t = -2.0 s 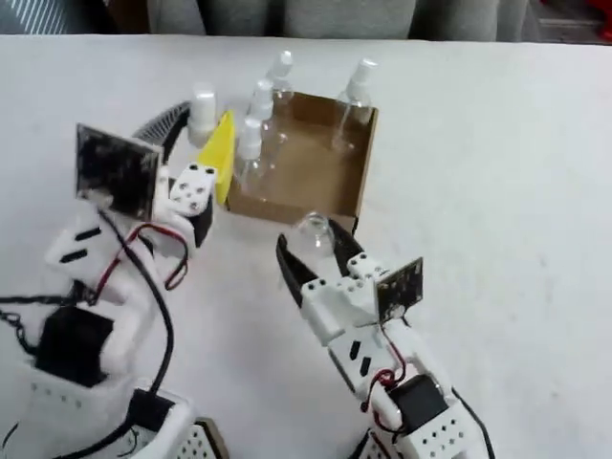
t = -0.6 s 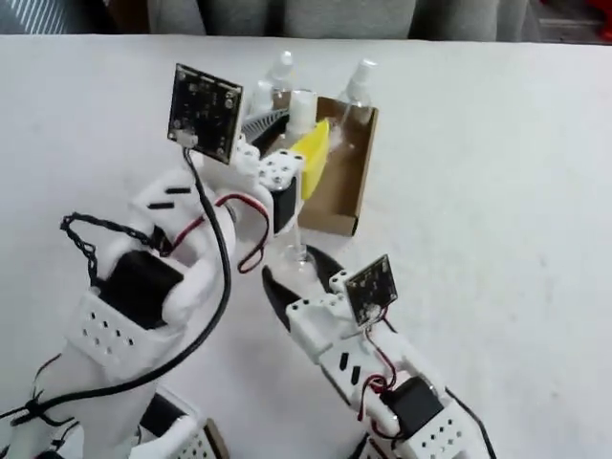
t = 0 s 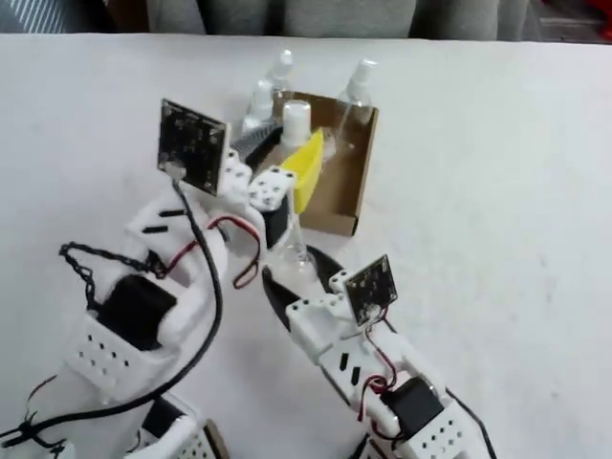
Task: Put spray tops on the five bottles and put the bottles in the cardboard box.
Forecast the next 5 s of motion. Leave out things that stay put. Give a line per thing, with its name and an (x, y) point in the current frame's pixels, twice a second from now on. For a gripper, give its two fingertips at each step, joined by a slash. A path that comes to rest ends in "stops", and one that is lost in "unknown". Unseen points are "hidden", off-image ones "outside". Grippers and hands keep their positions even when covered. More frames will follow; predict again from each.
white spray top: (295, 131) (276, 120) (288, 172) (293, 211) (289, 229) (293, 232) (310, 220) (347, 202) (408, 179) (409, 147) (386, 126)
clear plastic bottle: (297, 274) (297, 274) (297, 276) (297, 278) (295, 281) (296, 279) (303, 270) (326, 245) (367, 205) (369, 176) (355, 163)
left gripper: (284, 120)/(322, 128) (267, 101)/(304, 109) (279, 160)/(312, 168) (285, 202)/(315, 211) (280, 217)/(312, 228) (279, 230)/(319, 247) (275, 234)/(325, 260) (248, 227)/(287, 244) (216, 228)/(225, 230) (195, 235)/(201, 237) (192, 235)/(198, 237)
right gripper: (265, 266)/(306, 245) (265, 266)/(306, 245) (265, 267)/(307, 246) (265, 269)/(307, 248) (264, 273)/(308, 251) (265, 271)/(309, 251) (273, 258)/(317, 241) (302, 231)/(355, 220) (352, 188)/(410, 180) (353, 147)/(412, 145) (336, 133)/(393, 133)

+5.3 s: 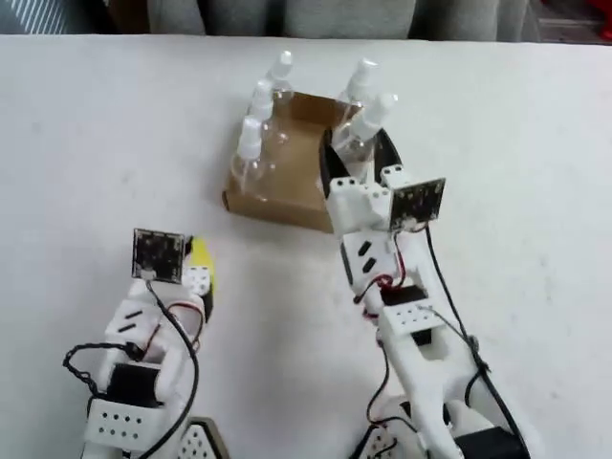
white spray top: (372, 118) (359, 116) (360, 120) (363, 121) (363, 121) (357, 127) (357, 125) (358, 120) (355, 118) (351, 118) (345, 121)
clear plastic bottle: (346, 159) (340, 157) (338, 157) (338, 155) (338, 155) (332, 160) (332, 157) (334, 152) (335, 153) (335, 154) (334, 159)
right gripper: (327, 128)/(380, 127) (318, 130)/(366, 126) (318, 133)/(365, 130) (320, 129)/(370, 127) (320, 129)/(370, 127) (318, 133)/(364, 132) (318, 128)/(364, 129) (319, 125)/(366, 125) (318, 127)/(364, 126) (316, 128)/(360, 126) (315, 133)/(356, 128)

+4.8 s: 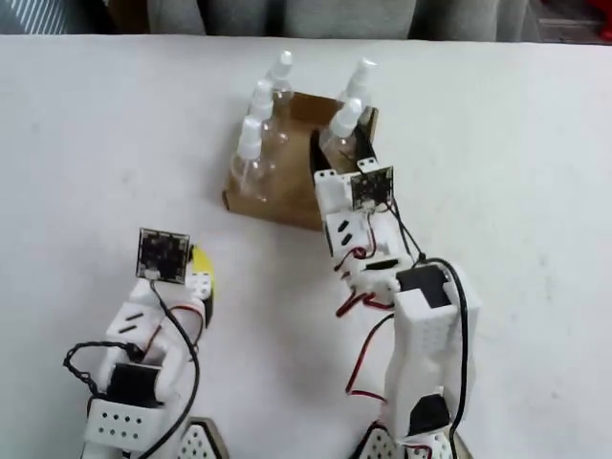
clear plastic bottle: (334, 156) (334, 163) (334, 163) (342, 165) stops
left gripper: (189, 244)/(195, 246) (189, 244)/(195, 246) (189, 244)/(195, 246) (189, 244)/(195, 246) (189, 244)/(195, 246) (189, 244)/(195, 246) (189, 244)/(195, 246) (189, 244)/(195, 246) (189, 244)/(195, 246) (190, 249)/(196, 251) (193, 293)/(199, 295)
right gripper: (315, 129)/(357, 125) (316, 139)/(356, 133) (315, 139)/(355, 133) (320, 137)/(380, 128) (317, 136)/(381, 129) (316, 137)/(386, 132) (332, 150)/(398, 142) (363, 176)/(391, 165) (389, 191)/(397, 191) (385, 251)/(394, 252) (387, 304)/(398, 305)

